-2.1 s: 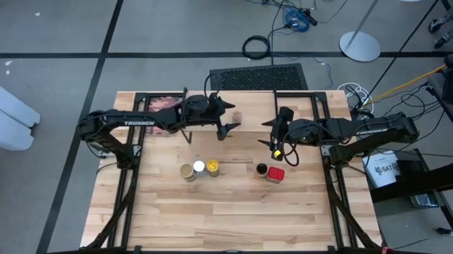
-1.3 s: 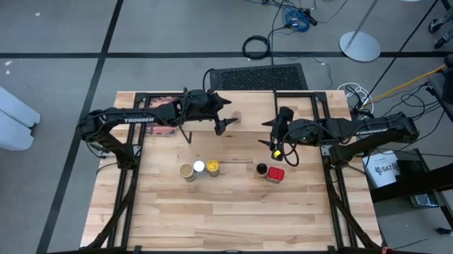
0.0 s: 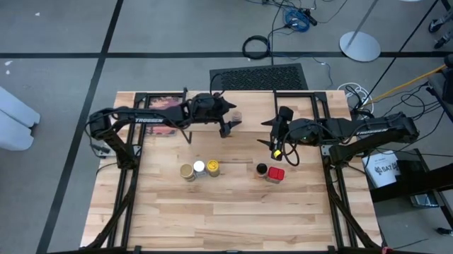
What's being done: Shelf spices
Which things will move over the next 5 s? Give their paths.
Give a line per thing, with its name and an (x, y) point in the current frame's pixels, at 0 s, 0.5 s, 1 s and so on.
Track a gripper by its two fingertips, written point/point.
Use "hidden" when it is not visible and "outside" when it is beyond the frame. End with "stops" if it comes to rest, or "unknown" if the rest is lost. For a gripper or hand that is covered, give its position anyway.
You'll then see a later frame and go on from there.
small clear spice jar: (237, 118) (237, 118) (237, 117) (237, 116) (238, 119) (239, 140) (240, 162) (242, 163) (244, 164) stops
robot's left gripper: (236, 107)/(241, 122) (238, 107)/(242, 121) (238, 108)/(242, 120) (238, 111)/(240, 118) (240, 111)/(242, 119) (243, 139)/(241, 148) (246, 157)/(243, 167) (250, 160)/(247, 170) stops
robot's right gripper: (258, 139)/(261, 124) (258, 139)/(261, 124) (258, 139)/(261, 124) (258, 139)/(261, 124) (258, 139)/(261, 124) (260, 137)/(264, 122) (264, 146)/(265, 131) (261, 164)/(259, 149) (256, 168)/(253, 154) (251, 172)/(247, 157) (248, 174)/(243, 160)

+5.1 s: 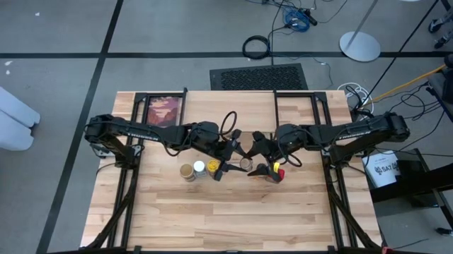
small clear spice jar: (246, 164) (246, 165) (246, 164) (246, 164) (261, 159) (276, 154) (287, 162) (290, 176) (290, 184) stops
robot's left gripper: (251, 161)/(247, 171) (251, 161)/(247, 171) (253, 157)/(248, 169) (254, 148)/(248, 167) (236, 134)/(233, 156) (222, 134)/(221, 156) (219, 139)/(218, 160) stops
robot's right gripper: (247, 174)/(242, 160) (247, 172)/(243, 162) (246, 171)/(243, 162) (246, 170)/(243, 161) (255, 164)/(252, 155) (276, 154)/(276, 146) (290, 167)/(291, 159) (289, 183)/(291, 176) (289, 190)/(292, 184) (284, 193)/(288, 188) (283, 188)/(288, 183)

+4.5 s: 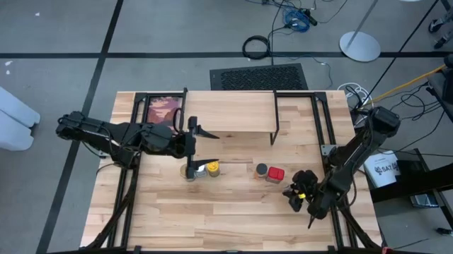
robot's left gripper: (220, 138)/(219, 159) (220, 138)/(220, 159) (223, 140)/(222, 160) (225, 142)/(224, 162) (225, 142)/(224, 162) (225, 142)/(224, 162) (225, 142)/(224, 162) (224, 147)/(222, 167) (223, 147)/(222, 168) (219, 148)/(220, 164) (217, 149)/(220, 161)
robot's right gripper: (284, 193)/(288, 188) (283, 188)/(288, 183) (284, 186)/(289, 181) (284, 188)/(290, 181) (284, 185)/(288, 180) (282, 185)/(288, 179) (282, 185)/(291, 176) (283, 185)/(292, 174) (284, 184)/(290, 172) (289, 176)/(290, 173) (293, 169)/(293, 169)

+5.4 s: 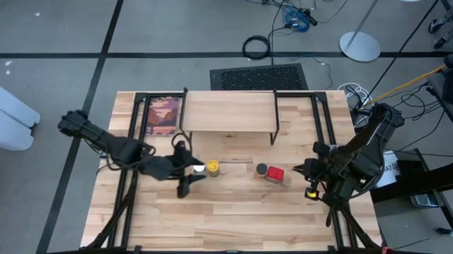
spice jar with tan lid: (188, 173) (188, 173) (188, 173) (188, 173) (188, 173) hidden (173, 174) hidden hidden hidden hidden
robot's left gripper: (206, 163)/(208, 175) (198, 163)/(200, 175) (186, 165)/(189, 176) (180, 163)/(185, 179) (184, 161)/(189, 180) (175, 152)/(177, 171) (168, 151)/(172, 170) (170, 167)/(171, 187) (174, 166)/(167, 185) (175, 160)/(167, 178) (176, 160)/(167, 176)
robot's right gripper: (294, 169)/(294, 168) (293, 167)/(294, 166) (293, 168)/(294, 167) (293, 168)/(293, 167) (293, 167)/(293, 167) (290, 162)/(291, 161) stops

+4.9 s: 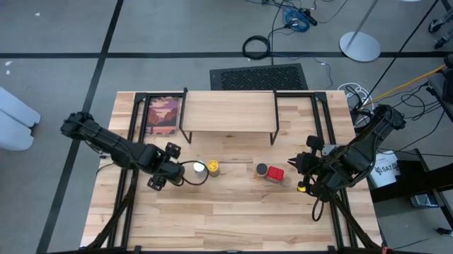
robot's left gripper: (176, 159)/(168, 176) (174, 161)/(169, 173) (173, 166)/(171, 178) (171, 168)/(172, 181) (176, 168)/(176, 181) (177, 171)/(176, 185) (180, 167)/(174, 180) (180, 169)/(172, 180) (178, 173)/(172, 185) (179, 173)/(174, 186) (175, 173)/(170, 186)

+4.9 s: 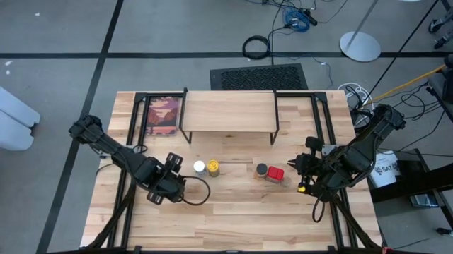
robot's left gripper: (177, 173)/(170, 185) (171, 179)/(175, 193) (170, 176)/(178, 194) (167, 175)/(176, 191) (167, 173)/(177, 189) (170, 175)/(177, 189) (171, 176)/(178, 189) (172, 176)/(179, 189) (172, 177)/(179, 189) (174, 177)/(180, 188) (175, 174)/(180, 186)

